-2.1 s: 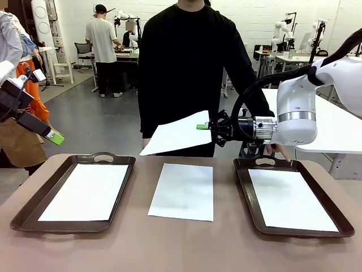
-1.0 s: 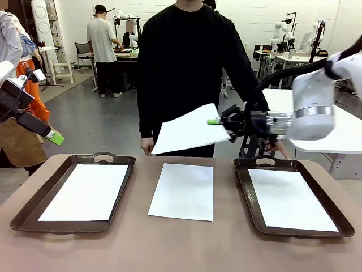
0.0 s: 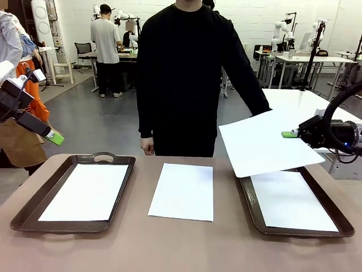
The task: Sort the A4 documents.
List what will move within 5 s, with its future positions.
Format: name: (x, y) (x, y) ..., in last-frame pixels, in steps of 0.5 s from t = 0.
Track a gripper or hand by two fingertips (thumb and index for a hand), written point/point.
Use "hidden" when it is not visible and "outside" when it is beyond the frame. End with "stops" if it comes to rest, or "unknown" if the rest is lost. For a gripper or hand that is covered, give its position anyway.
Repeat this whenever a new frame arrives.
white A4 sheet: (267, 144) (270, 159) (273, 174) (276, 183) (281, 189) (285, 193) (286, 194) (290, 195) (296, 196) (295, 197) (294, 199)
robot's right gripper: (282, 136)/(282, 135) (284, 151)/(284, 150) (286, 166)/(286, 165) (289, 172)/(289, 171) (293, 180)/(293, 179) (297, 182)/(297, 181) (299, 185)/(298, 181) (306, 188)/(301, 176) (311, 186)/(301, 174) (311, 186)/(296, 177) (320, 185)/(300, 178)

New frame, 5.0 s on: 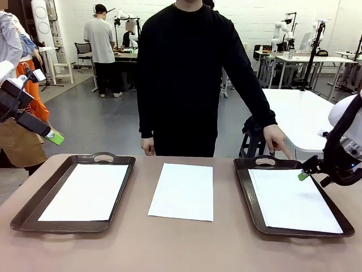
hand on the right: (272, 152)/(292, 159) (261, 151)/(279, 157) (218, 146)/(223, 147) (217, 147)/(221, 149) (215, 149)/(219, 151) (214, 150)/(218, 151) (215, 150)/(218, 151) (215, 150)/(218, 151) (215, 150)/(219, 151) (215, 150)/(219, 152) (215, 151)/(219, 155)
robot's right gripper: (320, 185)/(300, 178) (321, 182)/(300, 175) (321, 181)/(300, 175) (321, 181)/(300, 175) (321, 181)/(300, 175) (321, 181)/(300, 175) (320, 176)/(299, 170) (306, 149)/(294, 142) (304, 137)/(298, 133) (301, 137)/(296, 135) (302, 138)/(297, 136)

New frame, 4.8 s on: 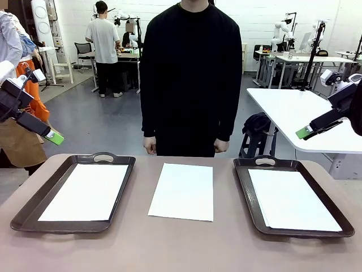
white A4 sheet: (184, 192) (184, 192) (184, 192) (184, 177) (182, 161) (181, 147) (181, 139) (182, 136) (183, 133) (184, 136) (185, 138)
hand on the left: (155, 152)/(151, 154) (156, 152)/(153, 160) (164, 158)/(163, 163) (162, 153)/(159, 157) (160, 144)/(157, 147) (161, 134)/(157, 137) (163, 132)/(158, 135) (164, 130)/(158, 133) (164, 128)/(158, 130) (131, 140)/(121, 148) (105, 149)/(91, 161)
hand on the right: (215, 151)/(219, 152) (214, 152)/(219, 160) (206, 159)/(216, 172) (205, 153)/(213, 164) (203, 145)/(209, 152) (201, 137)/(207, 138) (202, 134)/(208, 135) stops

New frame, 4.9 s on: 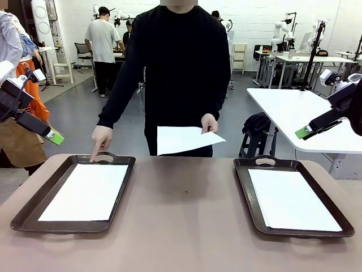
hand on the left: (105, 150)/(91, 162) (107, 147)/(93, 158) (109, 144)/(95, 155) (111, 142)/(97, 151) (111, 142)/(97, 152) (112, 144)/(98, 155) stops
robot's left gripper: (60, 141)/(53, 137) (60, 141)/(53, 137) (60, 141)/(53, 137) (69, 138)/(61, 138) (99, 133)/(93, 141) (126, 126)/(121, 141) (144, 122)/(140, 140) (154, 124)/(150, 143) (162, 125)/(160, 146) (168, 125)/(166, 145) (170, 129)/(169, 140)

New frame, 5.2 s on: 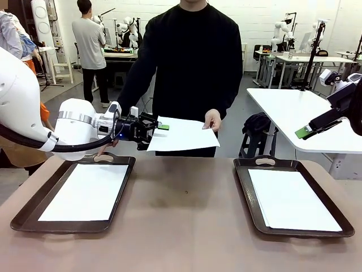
white A4 sheet: (182, 135) (181, 134) (181, 141) (173, 147) (170, 148) (169, 148) (168, 150) (156, 156) (134, 165) (113, 175) (95, 183)
hand on the right: (203, 129)/(212, 131) (204, 128)/(212, 130) (205, 128)/(212, 132) (206, 138)/(212, 141) (214, 148)/(218, 149) (215, 152)/(218, 152) stops
robot's left gripper: (170, 131)/(169, 137) (169, 132)/(168, 136) (168, 135)/(168, 135) (167, 134)/(167, 134) (167, 134)/(167, 134) (167, 134)/(167, 134) (167, 134)/(167, 134) (149, 146)/(149, 146) (117, 158)/(117, 158) (97, 165)/(97, 166) (86, 172)/(86, 172)

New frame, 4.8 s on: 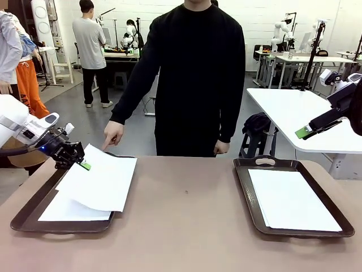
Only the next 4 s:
white A4 sheet: (100, 180) (89, 188) (93, 188) (90, 189) stops
hand on the left: (116, 144)/(101, 152) (116, 144)/(101, 154) (117, 144)/(101, 154) (117, 145)/(101, 154) (128, 142)/(117, 148) (141, 139)/(136, 139) (158, 141)/(155, 141) (155, 150)/(151, 152) (152, 148)/(148, 152)
robot's left gripper: (90, 168)/(90, 168) (81, 173)/(81, 174) (85, 173)/(83, 176) (91, 174)/(81, 180) (86, 168)/(65, 177) stops

